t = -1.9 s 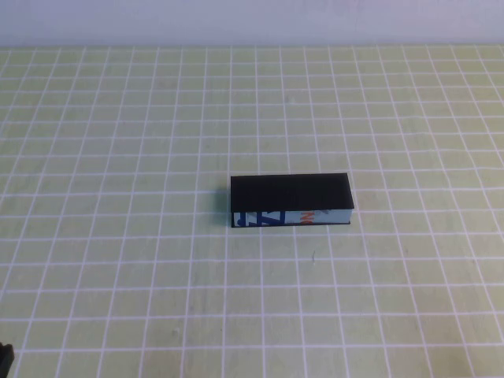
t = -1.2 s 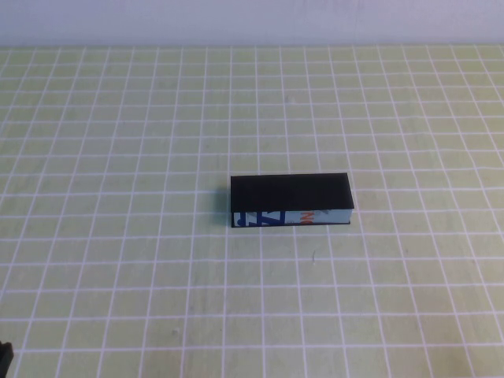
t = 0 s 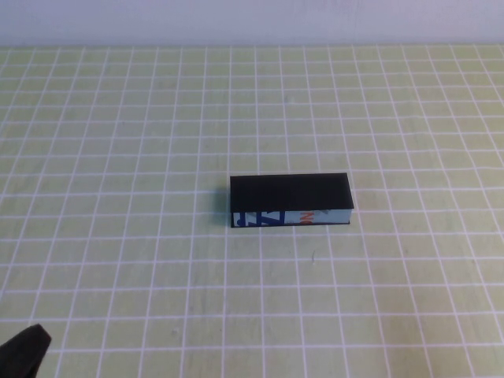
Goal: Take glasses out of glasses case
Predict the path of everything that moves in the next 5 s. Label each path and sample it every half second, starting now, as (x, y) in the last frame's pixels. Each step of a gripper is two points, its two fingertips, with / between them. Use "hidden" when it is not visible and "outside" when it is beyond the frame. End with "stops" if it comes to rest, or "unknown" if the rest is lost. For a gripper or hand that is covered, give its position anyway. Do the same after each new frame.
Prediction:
robot's left gripper: (36, 338)/(36, 338) (150, 252)/(150, 252) (230, 139)/(230, 139) (281, 140)/(281, 140) (282, 170)/(282, 170) (283, 173)/(283, 173) (282, 172)/(282, 172) (274, 175)/(274, 175) stops
robot's right gripper: outside (493, 282)/(493, 282) (405, 273)/(405, 273) (322, 235)/(322, 235) (304, 231)/(310, 219) (291, 230)/(300, 203) (288, 222)/(296, 195) (288, 220)/(296, 194) (287, 216)/(294, 192) (289, 209)/(292, 196) (295, 217)/(298, 193)

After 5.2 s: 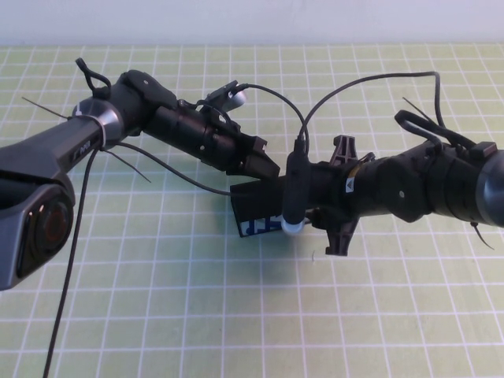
black glasses case with blue printed sides: (290, 201) (287, 197) (284, 189) (280, 179) (280, 177) (280, 176) (282, 176) (284, 176) (286, 173) (289, 169) (293, 162)
robot's left gripper: (278, 176)/(278, 176) (283, 179)/(283, 179) (281, 177)/(281, 177) (241, 103)/(241, 103) (239, 163)/(239, 163) (239, 184)/(239, 184) (247, 176)/(247, 176) (256, 171)/(256, 171) stops
robot's right gripper: (308, 213)/(310, 190) (308, 207)/(310, 191) (306, 192)/(307, 186) (300, 167)/(300, 166) (299, 163)/(299, 162) (299, 162)/(299, 161) (299, 164)/(300, 163) (299, 164)/(300, 163) (297, 164)/(300, 155) (302, 136)/(316, 120) (313, 127)/(323, 118)

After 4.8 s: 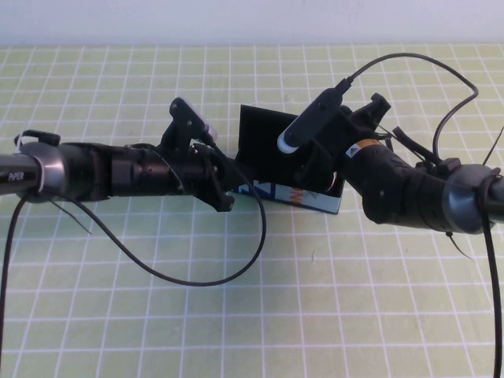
black glasses case with blue printed sides: (292, 161) (293, 163) (290, 173) (288, 179) (288, 178) (290, 170) (295, 161) (297, 161) (295, 172) (295, 166) (295, 165)
robot's left gripper: (254, 175)/(254, 175) (255, 175)/(255, 175) (255, 175)/(255, 175) (255, 175)/(255, 175) (255, 175)/(255, 175) (255, 175)/(255, 175) (255, 175)/(255, 175) (255, 175)/(255, 175) (261, 179)/(261, 179) (250, 102)/(250, 102) (270, 126)/(270, 127)
robot's right gripper: (310, 130)/(322, 119) (317, 124)/(329, 113) (295, 129)/(306, 122) (277, 205)/(277, 204) (291, 192)/(291, 192) (307, 158)/(307, 157) (316, 125)/(316, 125) (308, 139)/(308, 139) (303, 148)/(303, 148) (297, 153)/(297, 153) (301, 157)/(302, 157)

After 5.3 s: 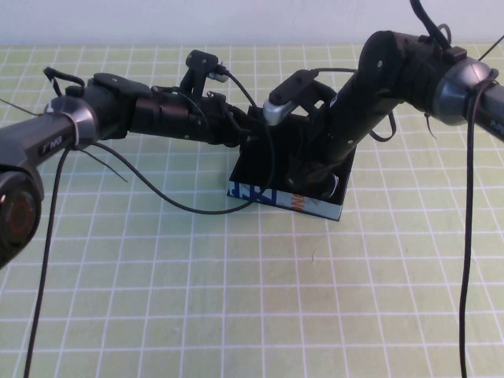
black-framed glasses: (297, 180) (297, 180) (297, 180) (297, 181) (297, 181) (296, 179) (295, 175) (298, 169) (348, 122) (398, 76) (403, 124)
robot's left gripper: (269, 132)/(269, 132) (269, 137)/(269, 137) (269, 137)/(269, 137) (270, 137)/(270, 137) (270, 137)/(270, 137) (270, 138)/(270, 138) (270, 138)/(270, 138) (273, 139)/(273, 139) (259, 115)/(259, 115) (218, 77)/(218, 77) (180, 110)/(180, 110)
robot's right gripper: (289, 181)/(297, 173) (293, 177)/(302, 163) (290, 179)/(298, 160) (291, 188)/(298, 169) (287, 176)/(295, 157) (289, 192)/(295, 173) (288, 187)/(291, 178) (289, 181)/(291, 176) (299, 152)/(301, 149) (387, 71)/(392, 69) (432, 142)/(437, 141)

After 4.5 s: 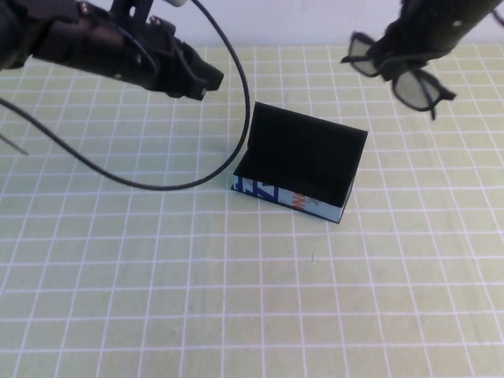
black-framed glasses: (398, 76) (403, 124) (408, 172) (413, 220) stops
robot's left gripper: (218, 77)/(218, 77) (180, 110)/(180, 110) (162, 143)/(162, 143) (171, 142)/(171, 142) (137, 110)/(137, 110) (15, 218)/(15, 218) (13, 317)/(13, 317) stops
robot's right gripper: (387, 71)/(392, 69) (432, 142)/(437, 141) (413, 202)/(418, 203) (406, 206)/(425, 209) (456, 198)/(457, 198) outside outside outside outside outside outside

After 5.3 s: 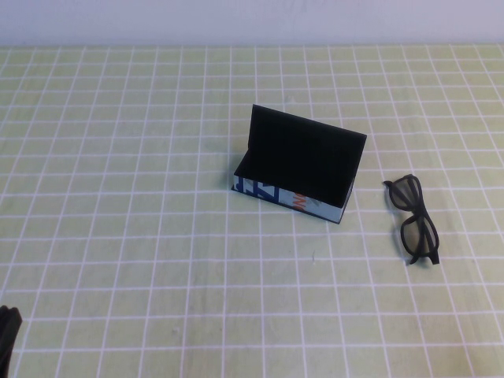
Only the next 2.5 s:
robot's left gripper: (11, 317)/(12, 317) outside outside stops

